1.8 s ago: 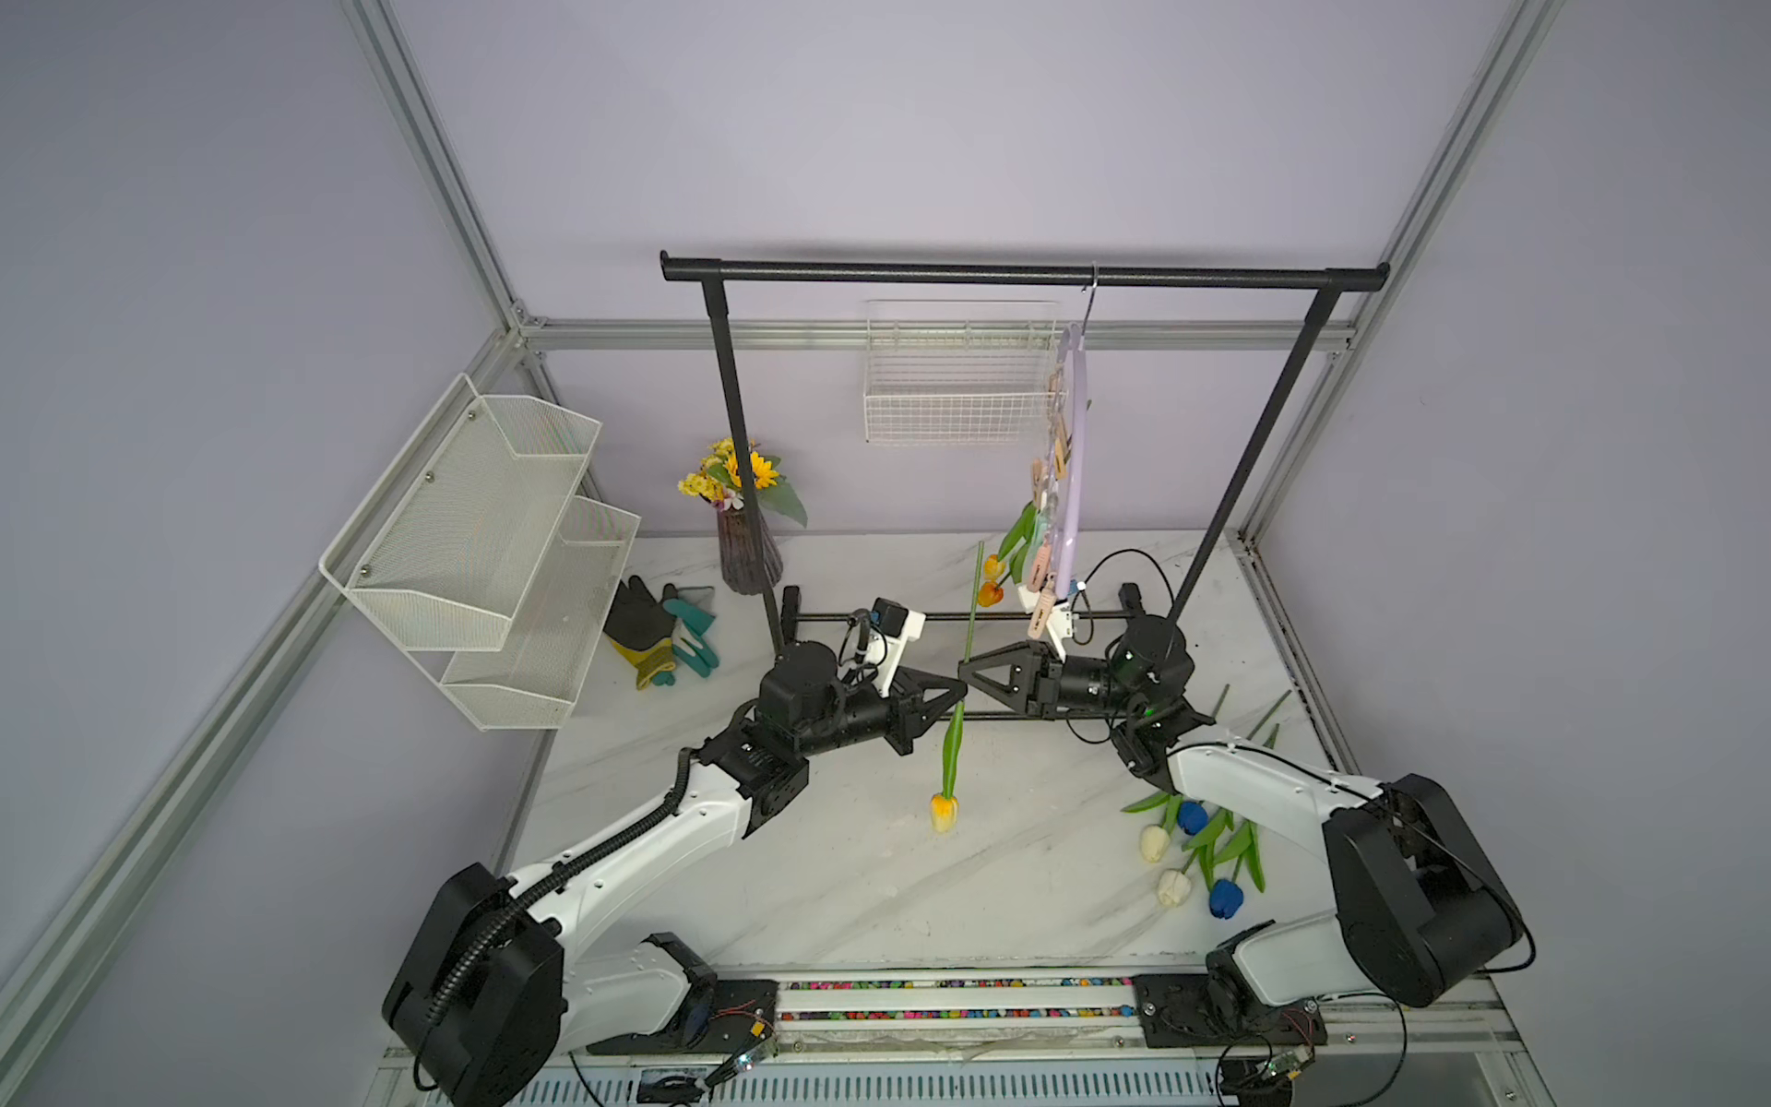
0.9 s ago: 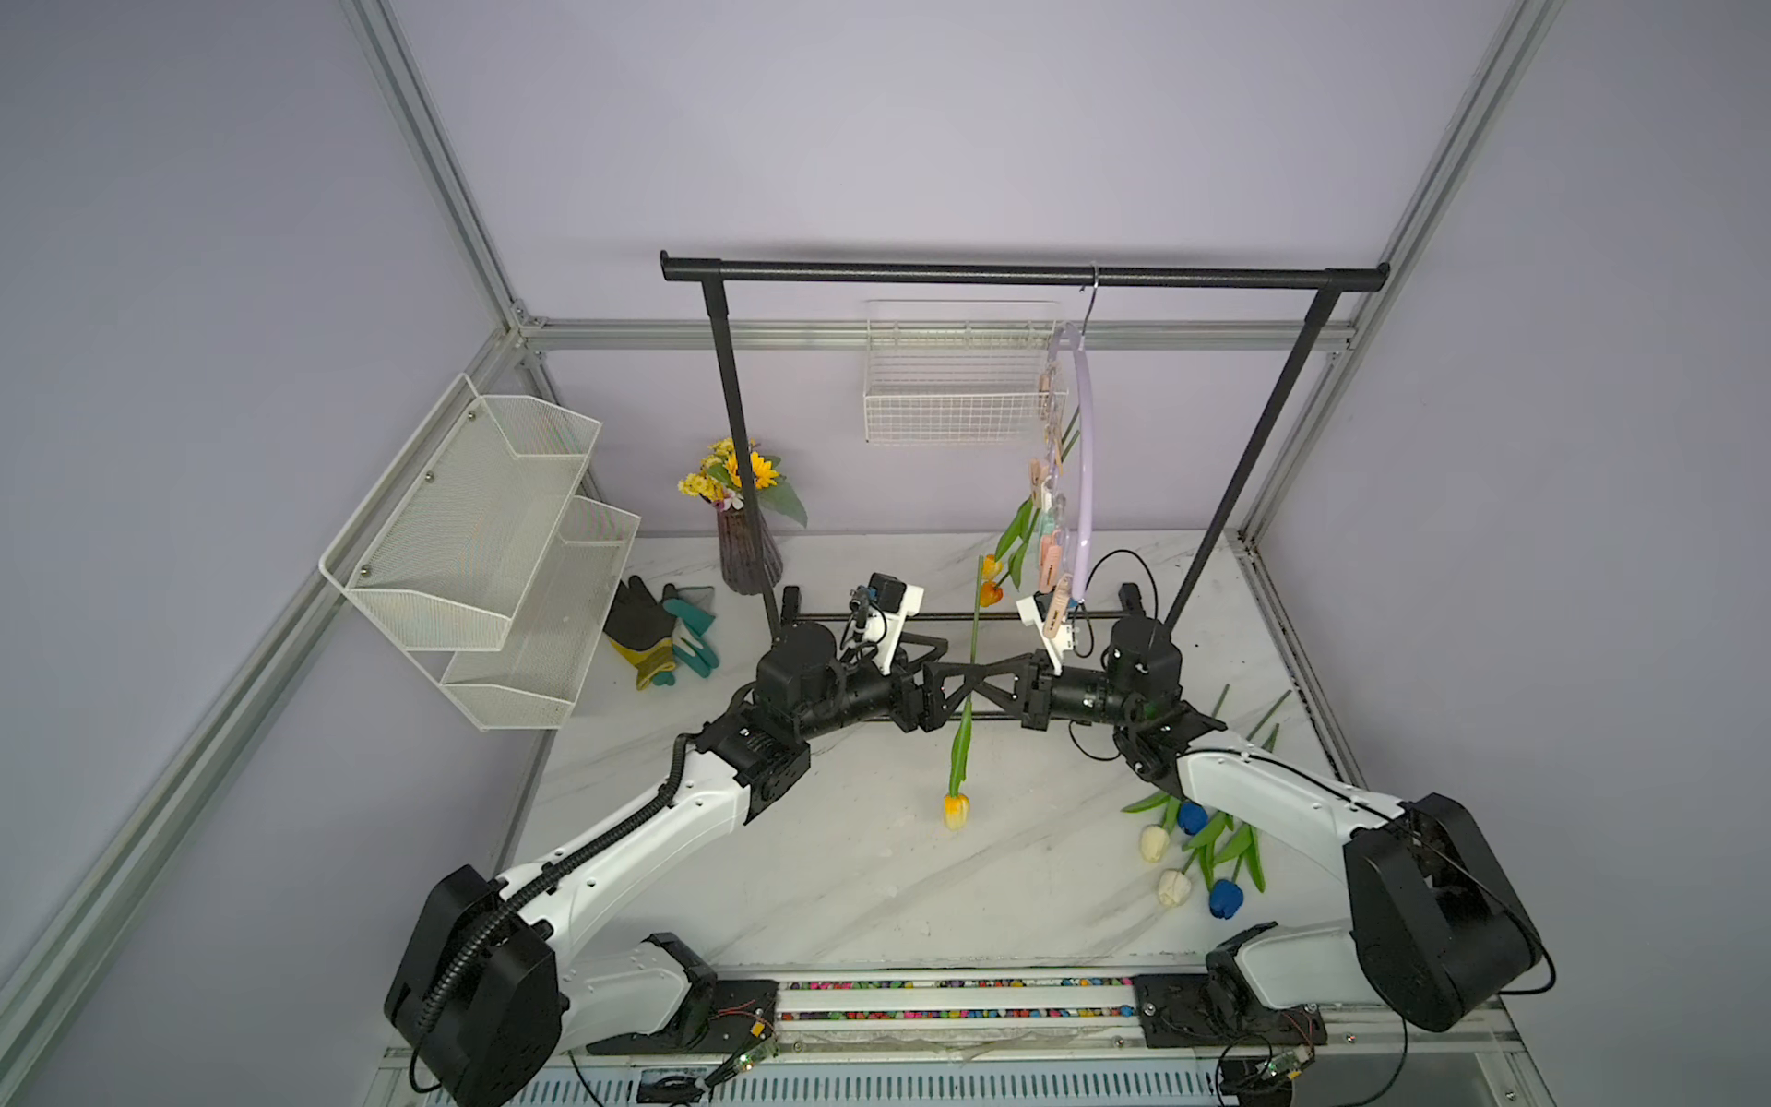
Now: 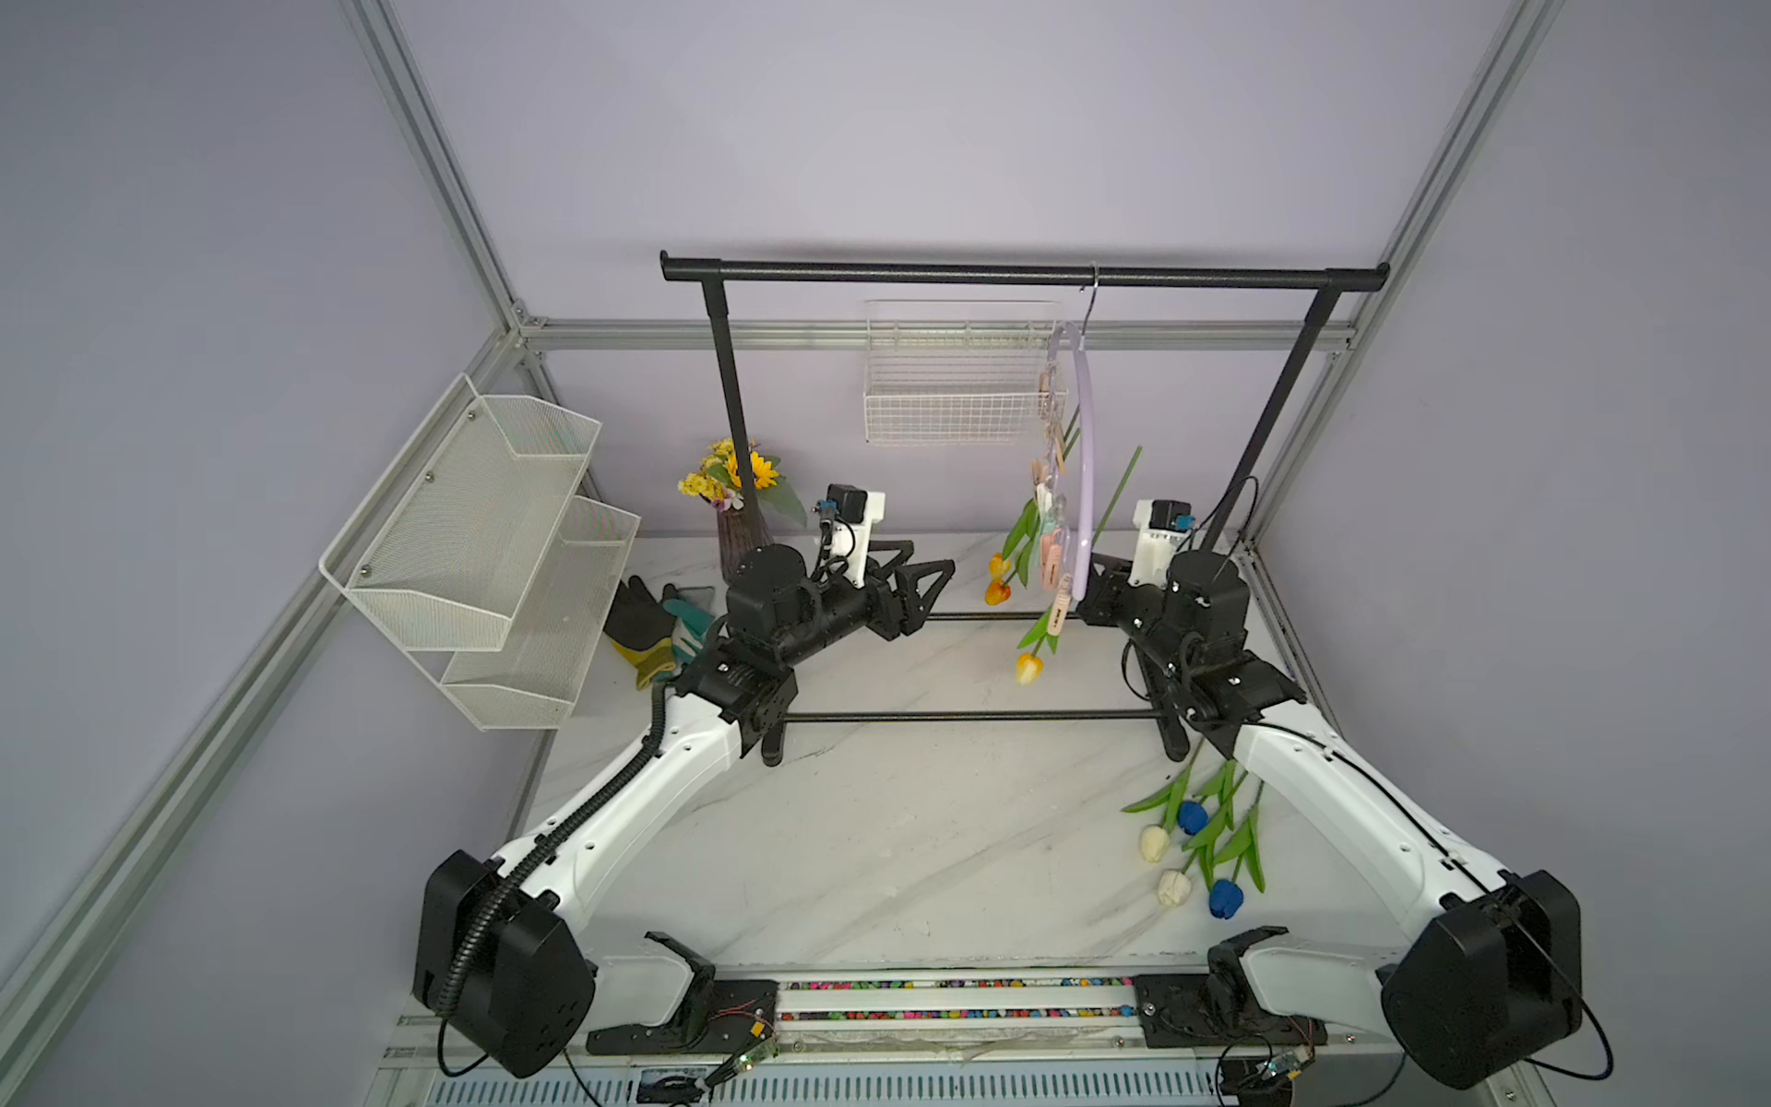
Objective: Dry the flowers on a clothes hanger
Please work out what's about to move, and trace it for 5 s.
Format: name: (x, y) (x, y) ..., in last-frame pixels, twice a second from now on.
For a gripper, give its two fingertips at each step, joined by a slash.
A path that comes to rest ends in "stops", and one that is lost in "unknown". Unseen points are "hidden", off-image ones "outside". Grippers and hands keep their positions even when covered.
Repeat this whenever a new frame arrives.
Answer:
yellow tulip: (1068, 592) (1053, 524) (1024, 487) (999, 489) (992, 486) (995, 484) (996, 484) (1000, 483) (1002, 482) (1005, 505) (1007, 558)
yellow tulip: (1035, 504) (1035, 504) (1021, 504) (982, 514) (975, 511) (975, 511) (975, 511) (977, 509) (975, 507) (968, 506) (960, 504)
orange tulip: (1032, 523) (1032, 523) (1018, 523) (985, 533) (979, 532) (982, 532) (982, 532) (986, 530) (984, 529) stops
robot's left gripper: (914, 547)/(953, 567) (920, 524)/(963, 545) (920, 523)/(966, 544) (918, 488)/(962, 503) (932, 469)/(972, 479) (980, 467)/(1015, 479) (991, 470)/(1028, 481) (1004, 466)/(1031, 476) stops
robot's right gripper: (1079, 557)/(1083, 558) (1064, 478)/(1067, 478) (1020, 464)/(1023, 463) (994, 471)/(996, 470) (992, 471)/(994, 470) (994, 465)/(995, 464) (995, 464)/(997, 463) (996, 464)/(998, 462) (998, 463)/(999, 462) (1021, 479)/(1023, 478) (1022, 528)/(1023, 528)

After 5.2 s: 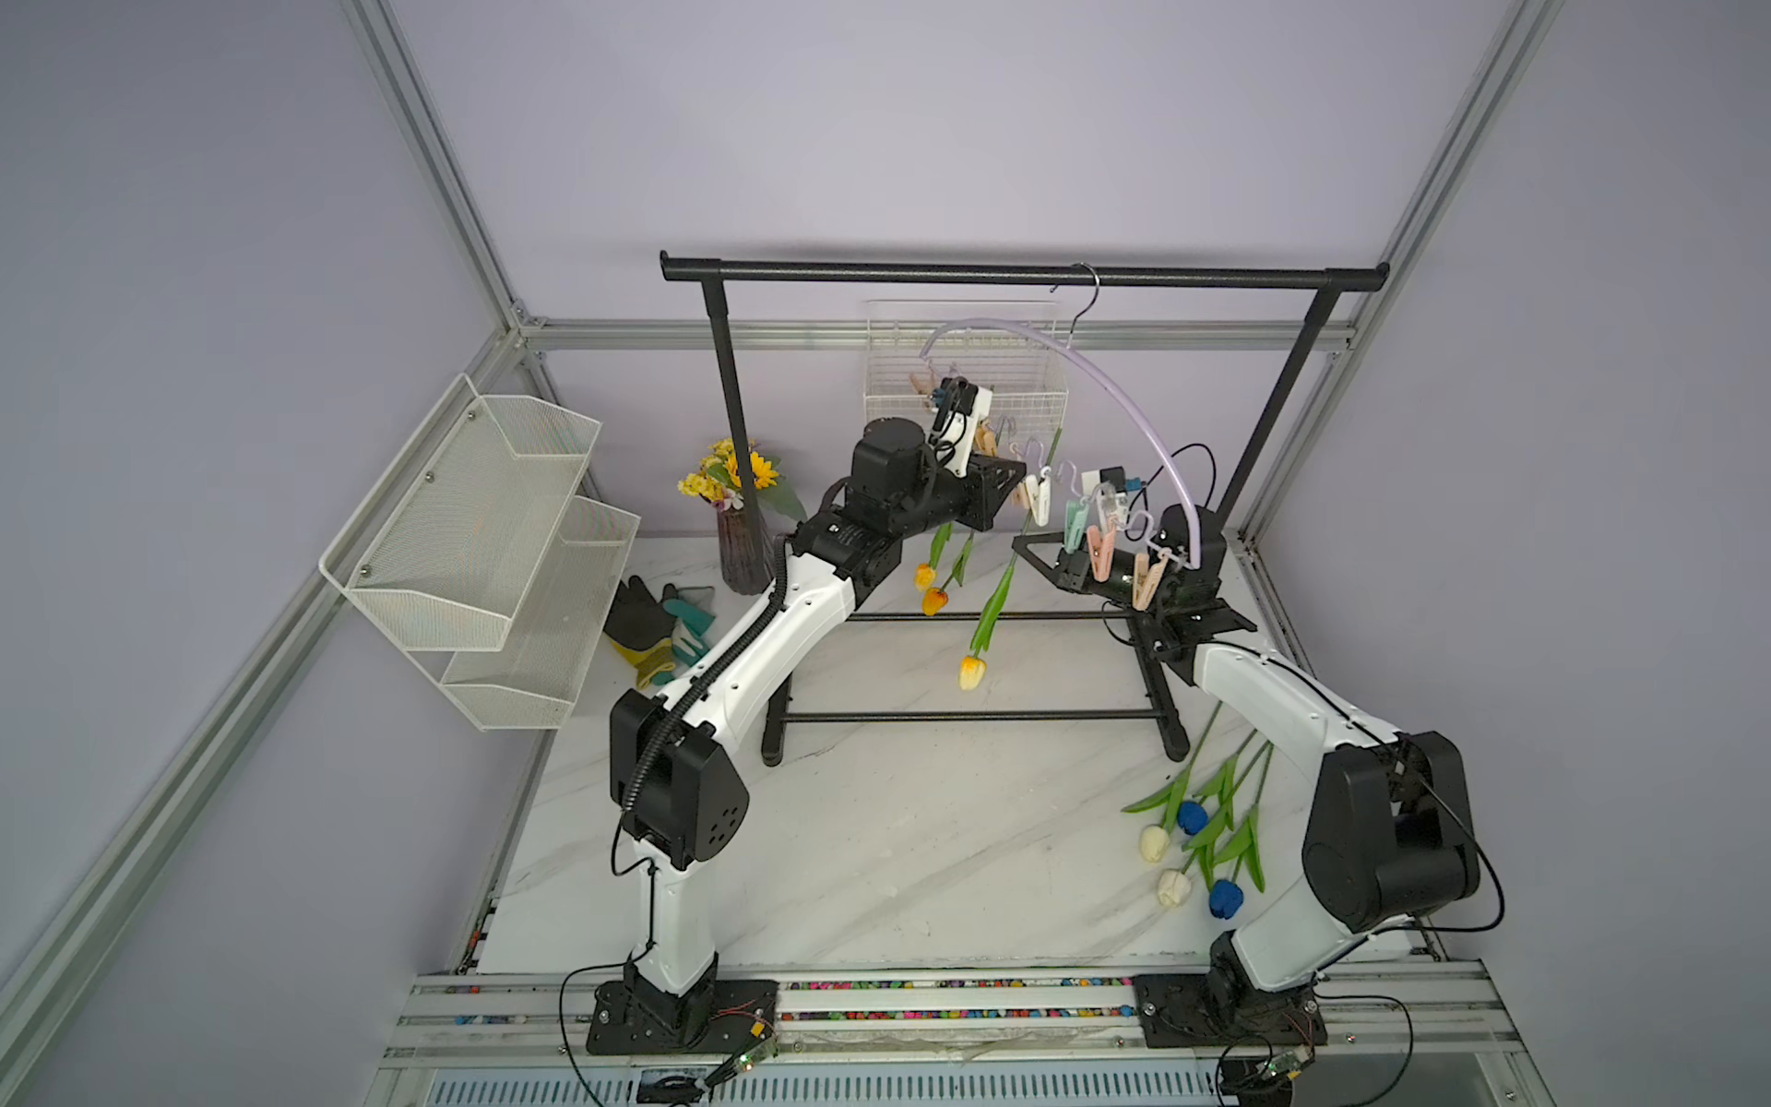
yellow tulip: (1007, 576) (1002, 578) (998, 580) (997, 581) (999, 581) (1008, 578) (1032, 563) (1053, 533) (1032, 538) (1050, 534) (1038, 542)
lilac clothes hanger with pegs: (1065, 446) (1067, 447) (1068, 448) (1077, 448) (1092, 448) stops
yellow tulip: (957, 504) (962, 503) (967, 501) (977, 504) (990, 508) (997, 512) (1014, 509) (1029, 499) stops
orange tulip: (969, 523) (973, 523) (978, 523) (987, 525) (999, 528) (1005, 531) (1020, 527) (1037, 518) stops
robot's left gripper: (1015, 465)/(1024, 468) (1017, 464)/(1025, 467) (1018, 465)/(1026, 468) (1018, 465)/(1026, 467) (1010, 462)/(1037, 471) (1000, 477)/(1033, 487) (968, 467)/(1004, 478) (942, 485)/(980, 494) (916, 538)/(956, 547) (942, 648)/(981, 664) (977, 718)/(1013, 741)
robot's right gripper: (1016, 542)/(1017, 542) (1011, 541)/(1011, 542) (1004, 548)/(1005, 549) (1003, 547)/(1003, 548) (1003, 550)/(1003, 551) (1011, 553)/(1015, 554) (1024, 567)/(1037, 566) (1035, 595)/(1058, 593) (1059, 657)/(1094, 665) (1131, 676)/(1169, 702) (1210, 712)/(1237, 741)

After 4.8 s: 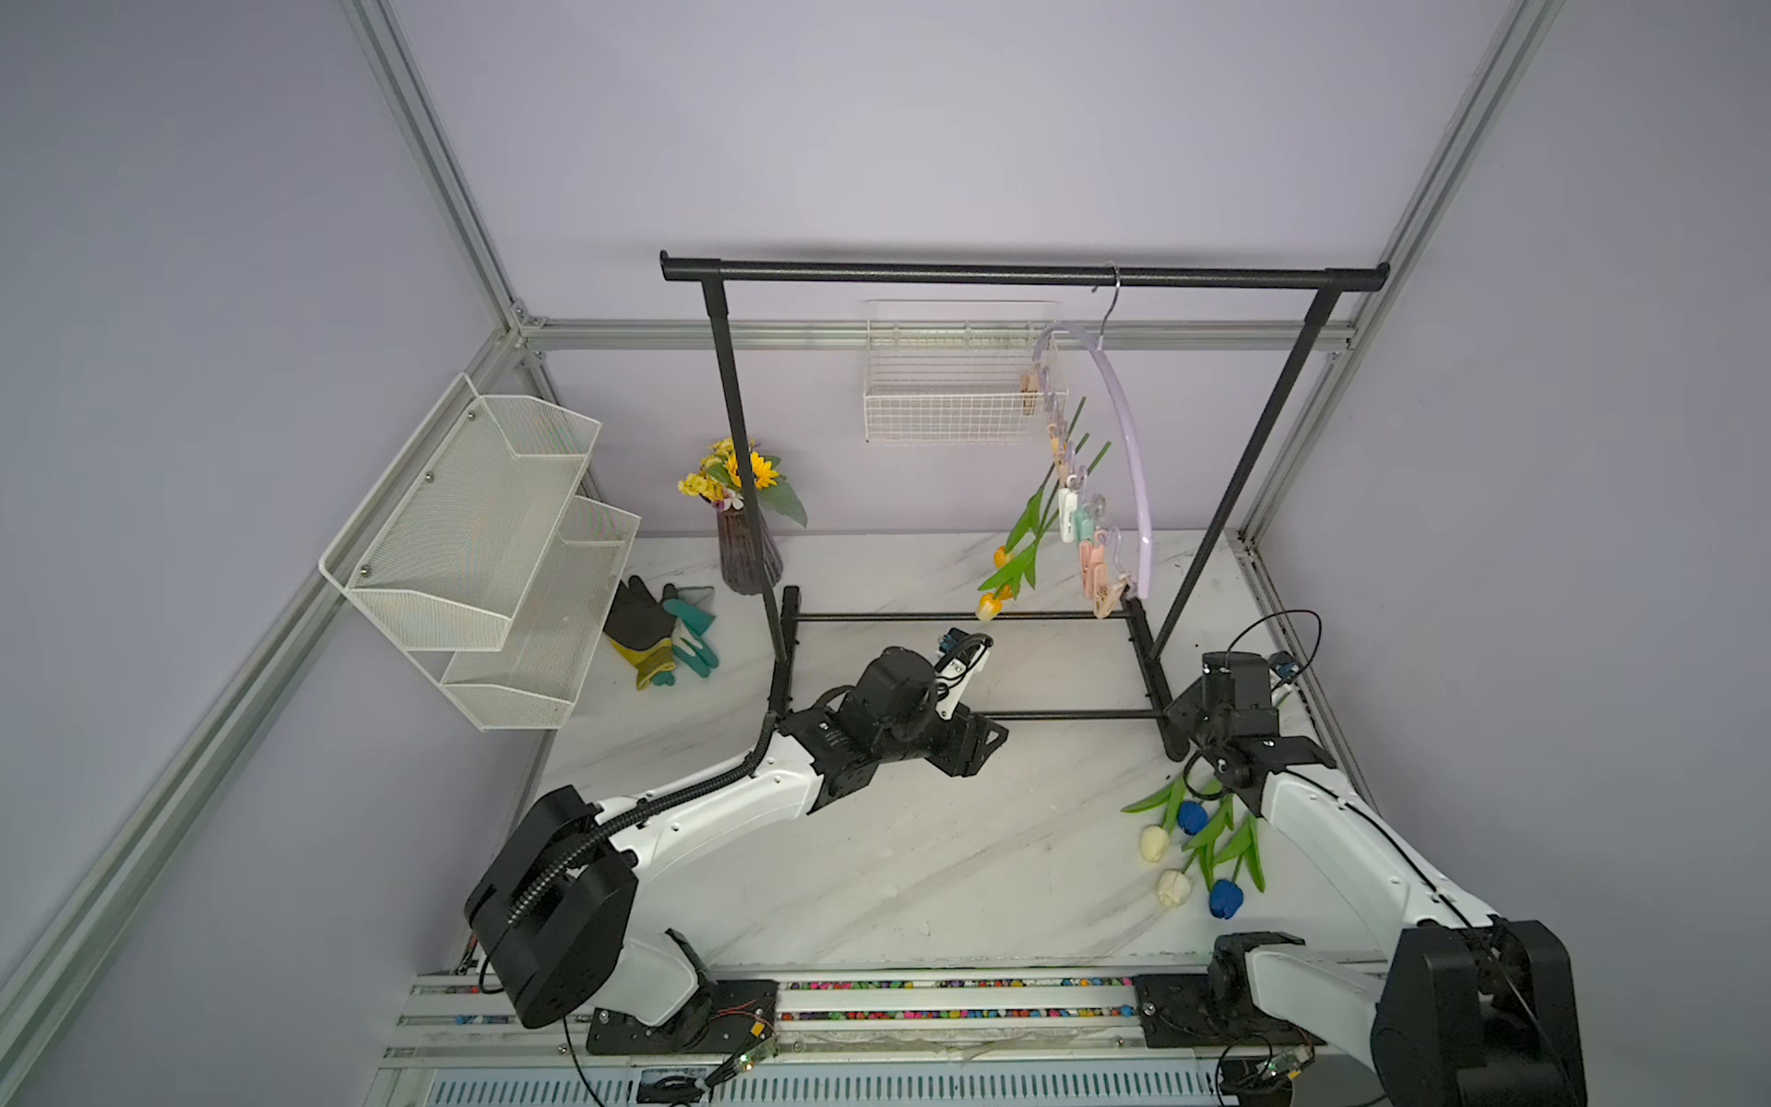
white tulip: (1182, 786) (1182, 786) (1182, 786) (1182, 786) (1182, 781) (1196, 742) (1186, 676) (1163, 622) (1133, 582) (1102, 545) (1073, 505)
yellow tulip: (1038, 495) (1023, 500) (1007, 504) (995, 511) (996, 510) (1003, 507) (1011, 502) (1018, 501) (1025, 500) (1031, 499) (1040, 497)
robot's left gripper: (969, 713)/(1005, 735) (984, 719)/(1020, 742) (976, 726)/(1012, 749) (972, 729)/(1008, 752) (969, 731)/(1005, 755) (969, 719)/(1006, 744) (964, 684)/(1007, 711) (953, 613)/(1003, 638) (926, 526)/(984, 552) (949, 487)/(1007, 524) (960, 468)/(1012, 502)
robot's right gripper: (1193, 696)/(1227, 726) (1220, 738)/(1238, 760) (1201, 725)/(1218, 743) (1197, 743)/(1208, 754) (1201, 748)/(1207, 753) (1225, 714)/(1228, 717) (1226, 624)/(1229, 627) (1184, 569)/(1186, 570) (1117, 558)/(1119, 557) (1104, 517)/(1106, 516) (1075, 472)/(1077, 471)

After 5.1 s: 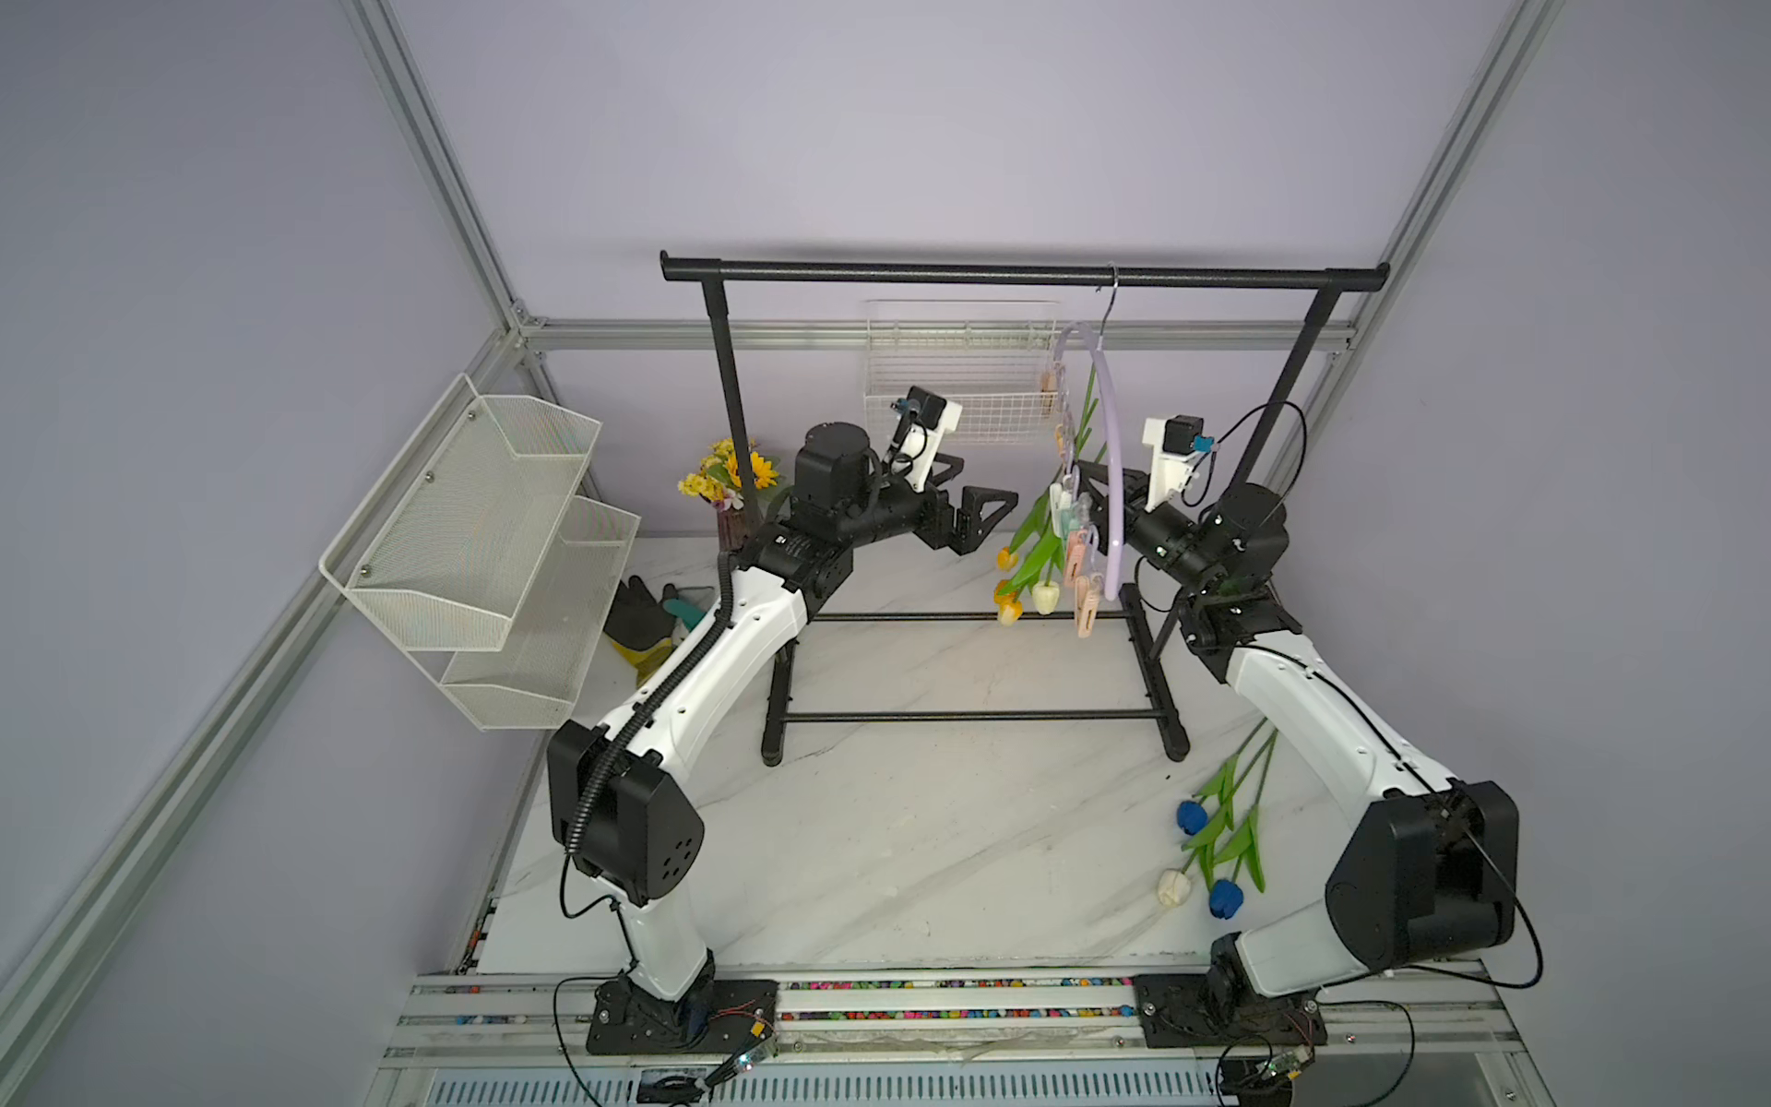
yellow tulip: (1049, 540) (1038, 542) (1035, 540) (1032, 545) (1024, 540) (1018, 551) (1027, 545) (1030, 547) (1043, 534) (1041, 533) (1013, 521)
white tulip: (1068, 495) (1063, 484) (1054, 482) (1049, 484) (1049, 484) (1049, 487) (1052, 484) (1053, 487) (1068, 527) (1061, 584) (1038, 589)
yellow tulip: (1043, 495) (1038, 495) (1035, 490) (1006, 497) (993, 501) (993, 506) (999, 506) (1008, 497) (1028, 487) (1043, 481) (997, 481)
orange tulip: (1043, 515) (1038, 512) (1032, 509) (1015, 517) (1007, 520) (1005, 529) (1010, 526) (1017, 517) (1033, 509) (1041, 508) (1002, 502)
robot's left gripper: (964, 464)/(1015, 498) (975, 453)/(1022, 483) (1002, 466)/(1038, 488) (1029, 471)/(1060, 492) (1044, 476)/(1072, 493) (1052, 483)/(1078, 498) (1056, 483)/(1082, 498) (1062, 486)/(1076, 494) (1063, 482)/(1074, 488) (1062, 477)/(1071, 482) (1060, 469)/(1066, 472)
robot's right gripper: (1071, 466)/(1073, 465) (1064, 458)/(1066, 457) (1054, 451)/(1056, 450) (1049, 456)/(1051, 455) (1049, 456)/(1051, 455) (1050, 456)/(1052, 455) (1051, 453)/(1053, 452) (1055, 453)/(1057, 452) (1082, 482)/(1084, 482) (1068, 533)/(1069, 534) (1042, 545)/(1044, 544)

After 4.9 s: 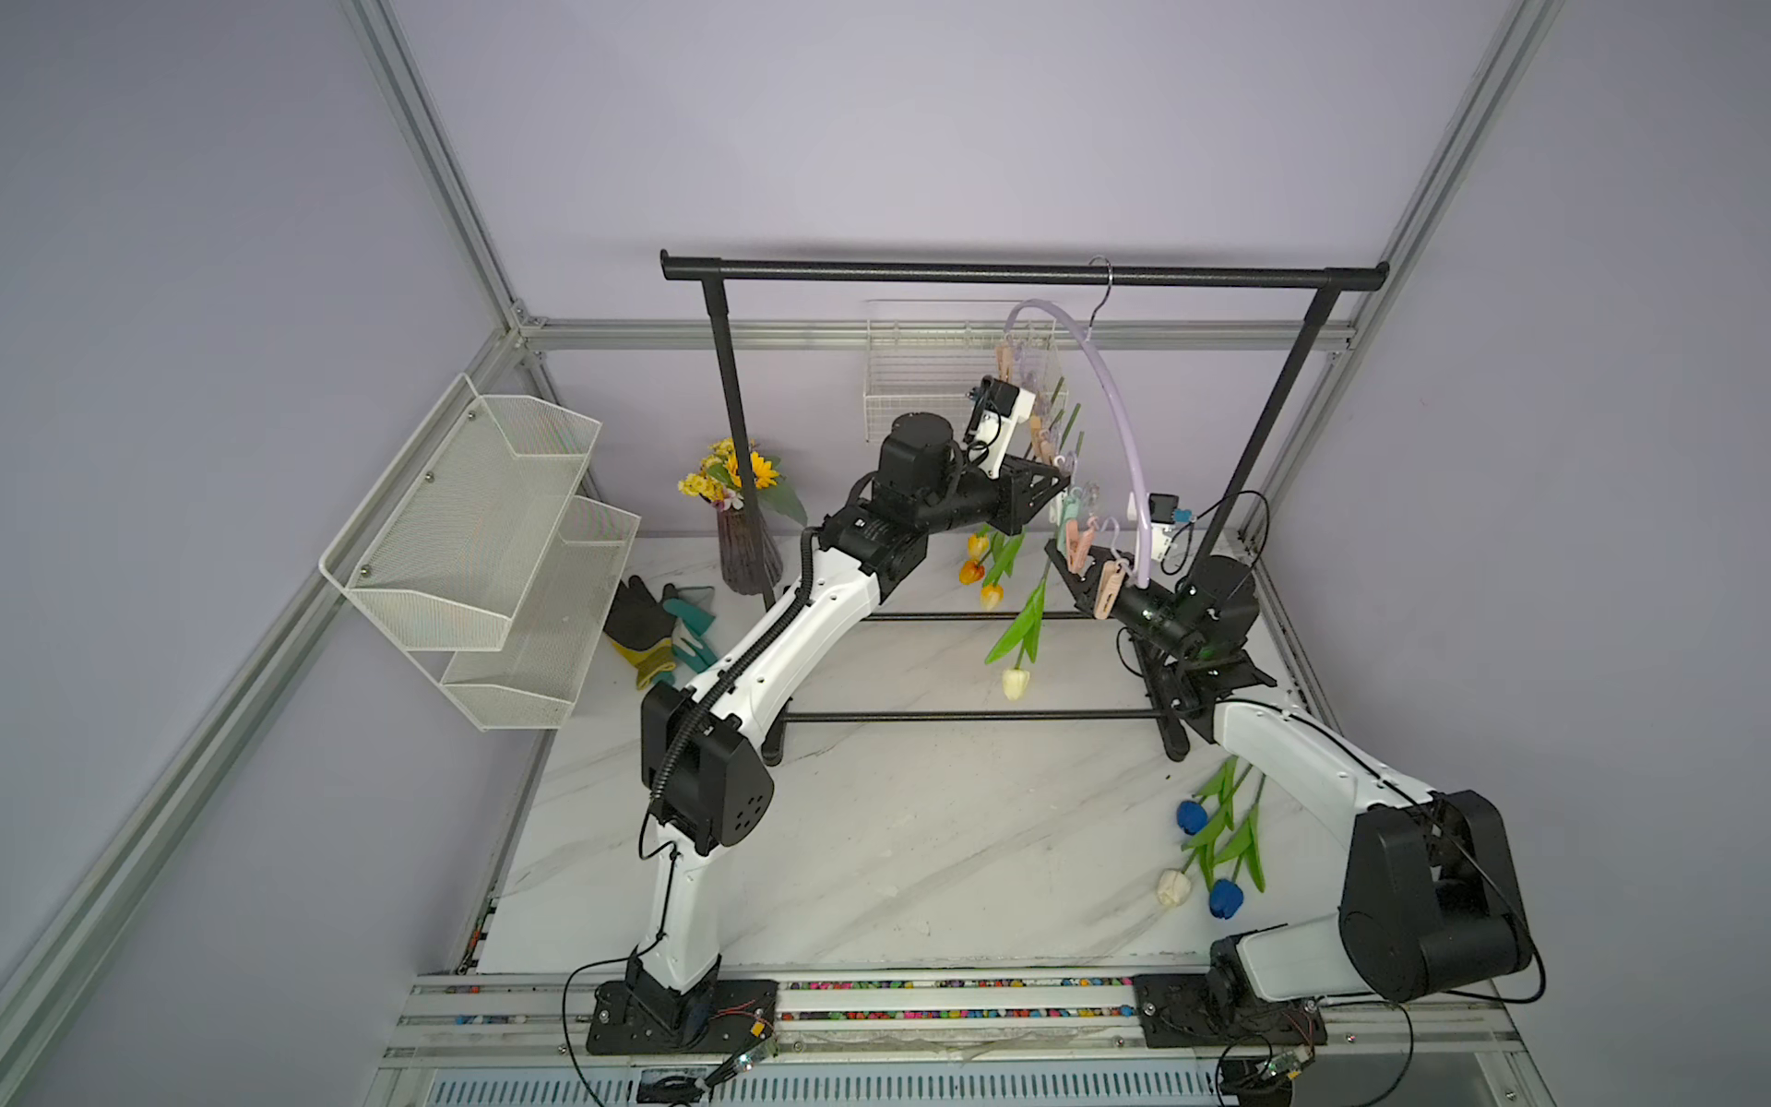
yellow tulip: (1018, 520) (1000, 522) (1002, 523) (991, 518) (996, 520) (994, 520) (992, 520) stops
white tulip: (1040, 589) (1032, 589) (1029, 587) (1021, 592) (1021, 592) (1020, 590) (1019, 588) (1018, 569) (1008, 556) stops
lilac clothes hanger with pegs: (1079, 443) (1063, 432) (1054, 426) (1052, 426) (1052, 426) (1055, 428) (1058, 431) (1050, 434) (1036, 437) (1038, 445) (1036, 451)
yellow tulip: (1013, 476) (955, 495) (946, 495) (946, 493) (952, 493) (956, 493) (961, 493) (946, 504) (938, 501) (946, 512) (961, 505)
orange tulip: (1010, 498) (981, 513) (963, 506) (966, 504) (969, 506) (972, 508) (976, 509) (967, 521) (955, 518) (956, 533) (968, 526)
robot's left gripper: (1060, 472)/(1067, 475) (1055, 465)/(1062, 467) (1047, 462)/(1053, 464) (1045, 461)/(1051, 462) (1044, 460)/(1050, 462) (1044, 460)/(1050, 462) (1028, 462)/(1053, 470) (1010, 463)/(1043, 473) (989, 465)/(1026, 476) (954, 505)/(996, 519) (919, 572)/(963, 584)
robot's right gripper: (1049, 545)/(1050, 545) (1038, 546)/(1039, 546) (1043, 544)/(1044, 545) (1032, 548)/(1033, 548) (1030, 550)/(1031, 550) (1029, 542)/(1030, 542) (1028, 542)/(1029, 542) (1026, 545)/(1031, 546) (1026, 574)/(1039, 576) (1073, 608)/(1092, 618) (1183, 655)/(1206, 676)

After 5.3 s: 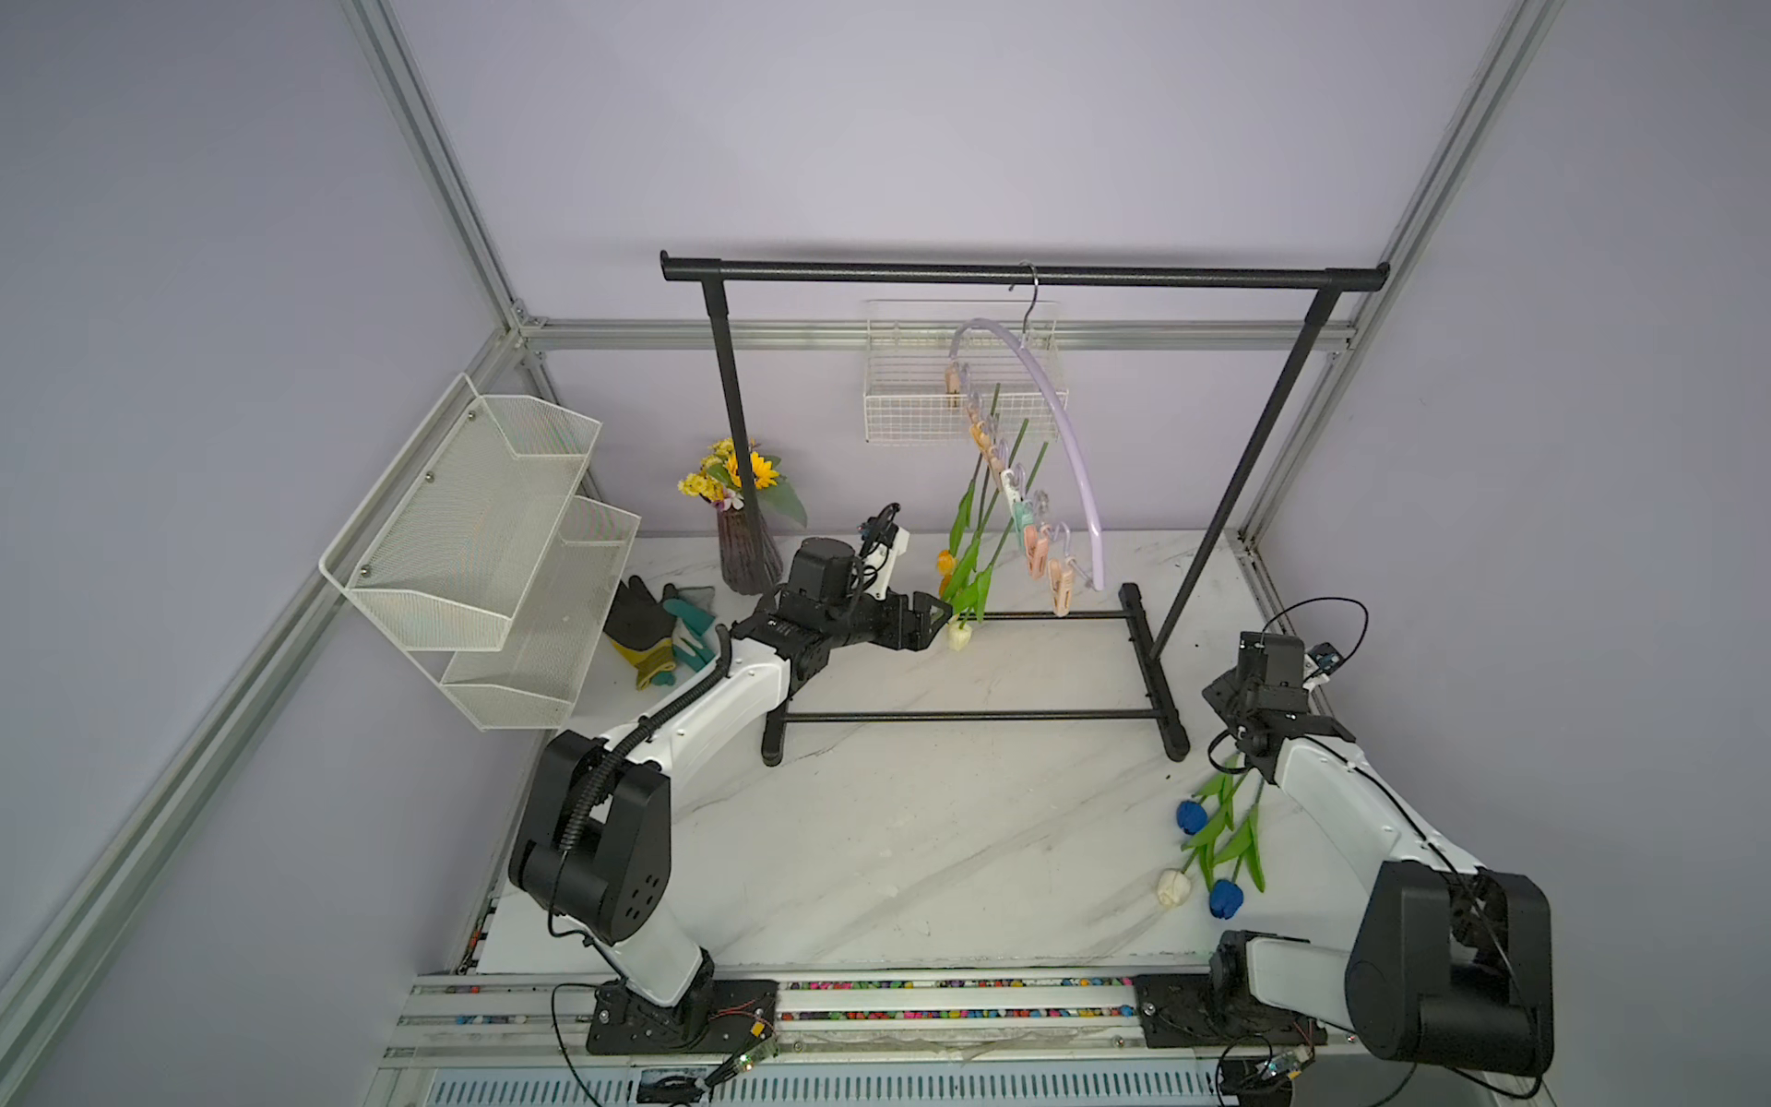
blue tulip: (1234, 767) (1234, 767) (1234, 767) (1219, 752) (1211, 708) (1212, 633) (1200, 567) (1159, 542) (1096, 532) (1043, 519) (1040, 515)
white tulip: (1218, 822) (1218, 822) (1218, 822) (1194, 812) (1179, 805) stops
lilac clothes hanger with pegs: (1032, 454) (1024, 454) (1013, 454) (1002, 454) (996, 452) (998, 453) (1002, 454) (1005, 454) (1010, 454) (1019, 454) (1035, 454)
yellow tulip: (971, 495) (980, 501) (997, 496) (1013, 496) (1023, 496) (1022, 497) (1015, 497) (1010, 495) (1002, 498) (985, 501) (963, 504)
orange tulip: (977, 515) (982, 515) (996, 514) (1012, 517) (1019, 517) (1020, 518) (1017, 517) (1008, 513) (998, 513) (984, 516) (969, 523)
robot's left gripper: (905, 600)/(950, 611) (901, 597)/(947, 608) (902, 598)/(948, 609) (902, 598)/(948, 609) (902, 598)/(949, 609) (898, 586)/(945, 594) (878, 544)/(928, 555) (873, 522)/(924, 536) (888, 502)/(936, 519) (953, 501)/(1002, 537) (963, 508)/(1007, 542)
robot's right gripper: (1235, 686)/(1258, 712) (1253, 721)/(1263, 734) (1254, 721)/(1262, 732) (1250, 719)/(1252, 722) (1250, 681)/(1251, 682) (1261, 569)/(1263, 571) (1228, 490)/(1230, 491) (1185, 471)/(1186, 471) (1102, 464)/(1103, 464) (1047, 452)/(1048, 452) (1044, 452)/(1046, 452)

